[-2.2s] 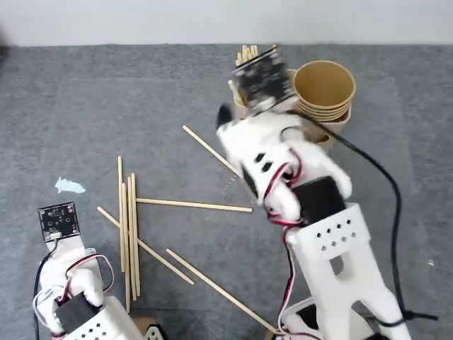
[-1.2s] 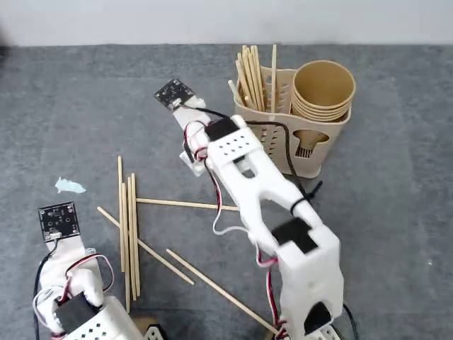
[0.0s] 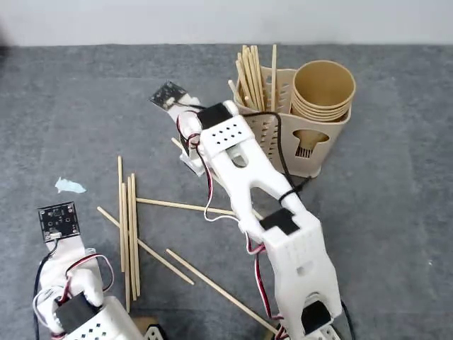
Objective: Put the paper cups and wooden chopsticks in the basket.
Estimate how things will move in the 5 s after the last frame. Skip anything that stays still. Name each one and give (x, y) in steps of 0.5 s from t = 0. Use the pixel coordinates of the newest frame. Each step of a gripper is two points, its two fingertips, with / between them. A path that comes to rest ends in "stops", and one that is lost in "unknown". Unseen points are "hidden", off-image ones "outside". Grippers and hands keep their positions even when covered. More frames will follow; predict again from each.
wooden chopstick: (217, 178) (208, 178) (221, 157) (258, 101) (274, 63) (274, 80) (270, 100) stops
left gripper: (73, 249)/(78, 248) (73, 249)/(78, 248) (73, 249)/(78, 248) (73, 249)/(78, 248) (73, 249)/(78, 248) (73, 249)/(78, 248) (73, 249)/(78, 248) (73, 249)/(78, 247) (71, 245)/(77, 245) (71, 237)/(80, 238) (85, 216)/(102, 221)
right gripper: (191, 157)/(196, 153) (184, 161)/(190, 156) (207, 147)/(214, 142) (249, 84)/(258, 81) (268, 33)/(277, 32) (271, 45)/(286, 42) (260, 97)/(279, 91) (249, 176)/(254, 172) (252, 193)/(257, 189) stops

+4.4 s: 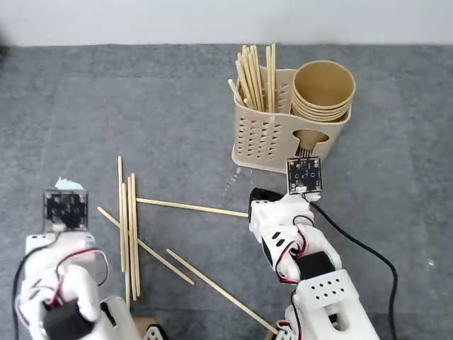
wooden chopstick: (121, 214) (121, 214) (121, 214) (121, 214) (123, 214) (123, 200) (134, 154) (159, 111) (185, 69) (210, 61) (235, 62)
wooden chopstick: (132, 239) (132, 239) (132, 239) (130, 238) (120, 235) (117, 220) (130, 172) (158, 127) (186, 81) (213, 72) (240, 71)
wooden chopstick: (136, 234) (136, 234) (136, 234) (134, 234) (125, 233) (120, 218) (127, 180) (134, 181) (141, 182) stops
wooden chopstick: (126, 247) (126, 247) (126, 247) (125, 247) (119, 246) (117, 244) (126, 242) stops
left gripper: (69, 242)/(76, 242) (82, 221)/(98, 225) (96, 200)/(120, 208) (111, 202)/(132, 208) (121, 204)/(132, 206) (125, 188)/(136, 193) (137, 142)/(147, 147) (158, 89)/(168, 90) (180, 35)/(189, 33) (204, 19)/(214, 17) (228, 13)/(240, 11)

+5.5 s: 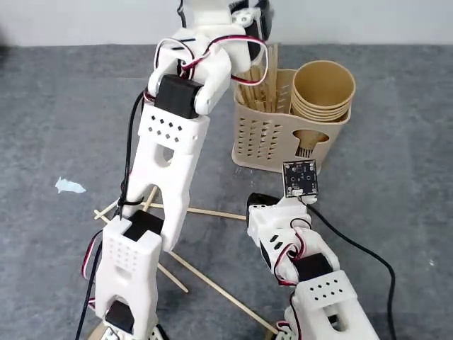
wooden chopstick: (260, 62) (258, 98) stops
wooden chopstick: (268, 71) (276, 101) stops
wooden chopstick: (142, 182) (142, 182) (142, 182) (142, 182) (142, 182) (143, 183) (145, 152) (157, 94) (199, 53) (232, 64) (245, 102)
left gripper: (253, 7)/(265, 4) (212, 11)/(235, 9) (141, 57)/(162, 58) (142, 130)/(160, 140) (153, 159)/(168, 169) (160, 163)/(167, 169) (160, 127)/(166, 130) (159, 65)/(167, 65) (189, 18)/(197, 16) (213, 12)/(226, 8) (220, 27)/(240, 21)

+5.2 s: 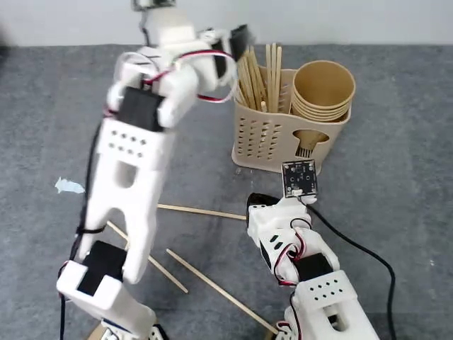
wooden chopstick: (129, 243) (129, 243) (129, 243) (129, 243) (129, 243) (128, 244) (101, 217) (72, 193) (57, 188) stops
wooden chopstick: (194, 210) (194, 210) (194, 210) (194, 210) (194, 210) (194, 210) (194, 210) (194, 210) (194, 210) (201, 199) (217, 171)
left gripper: (222, 33)/(246, 26) (126, 69)/(148, 68) (115, 169)/(137, 175) (122, 208)/(142, 217) (126, 222)/(145, 231) (130, 230)/(138, 234) (101, 206)/(108, 208) (69, 184)/(76, 184) (54, 178)/(62, 179) stops
right gripper: (249, 197)/(253, 193) (249, 197)/(253, 193) (249, 197)/(253, 193) (249, 197)/(253, 193) (249, 197)/(253, 193) (241, 201)/(245, 197) (222, 210)/(229, 202) (197, 215)/(208, 203) (174, 213)/(185, 199) (174, 198)/(183, 187) (191, 162)/(199, 153)

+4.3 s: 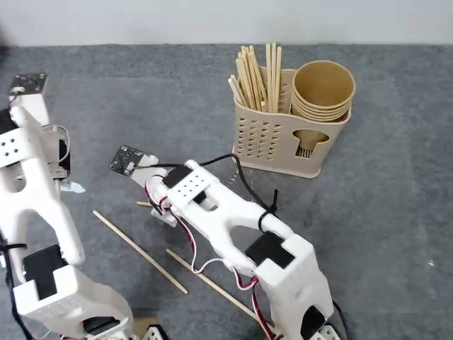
wooden chopstick: (57, 188) (57, 188) (57, 188) (56, 189) (55, 190) (51, 162) (64, 115) (155, 38) (240, 45) (255, 85) (252, 105)
wooden chopstick: (194, 210) (210, 182) (227, 154) (250, 115) (278, 69) (278, 79) (273, 98) stops
left gripper: (54, 178)/(62, 179) (54, 178)/(62, 179) (54, 178)/(62, 179) (54, 179)/(61, 179) (52, 180)/(59, 180) (43, 147)/(50, 145) (51, 93)/(58, 90) (141, 10)/(148, 7) (227, 5)/(238, 4) (225, 26)/(247, 20) (110, 36)/(132, 28)
right gripper: (167, 213)/(177, 200) (184, 176)/(193, 167) (201, 139)/(209, 133) (232, 89)/(240, 85) (273, 28)/(282, 27) (283, 68)/(292, 66) (283, 130)/(290, 128) (273, 179)/(278, 176) (274, 187)/(279, 185) (268, 193)/(274, 190) (237, 225)/(244, 220)

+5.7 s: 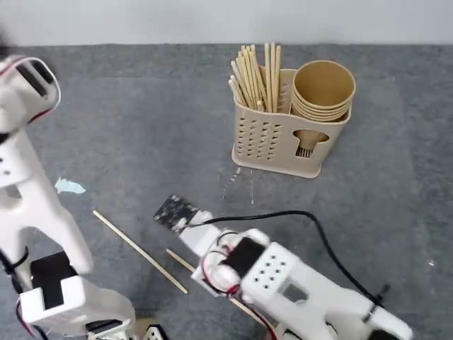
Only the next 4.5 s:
wooden chopstick: (222, 292) (222, 292) (222, 292) (226, 275) (242, 258) (256, 252) (256, 252) (256, 252) (256, 251) (258, 192)
wooden chopstick: (140, 252) (140, 252) (140, 252) (140, 252) (140, 252) (140, 252) (135, 258) (136, 254) (141, 204) (115, 188)
left gripper: (21, 81)/(42, 69) (29, 117)/(53, 100) (36, 152)/(64, 130) (55, 195)/(83, 172) (82, 228)/(110, 208) (100, 241)/(127, 224) (102, 239)/(120, 227) (109, 224)/(116, 221) (111, 170)/(117, 166) (80, 154)/(87, 149)
right gripper: (205, 277)/(218, 263) (203, 277)/(212, 267) (200, 277)/(206, 271) (201, 254)/(207, 249) (222, 231)/(228, 227) (240, 223)/(247, 220) (240, 224)/(247, 220) (240, 224)/(247, 220) (239, 222)/(246, 218) (249, 163)/(258, 162)

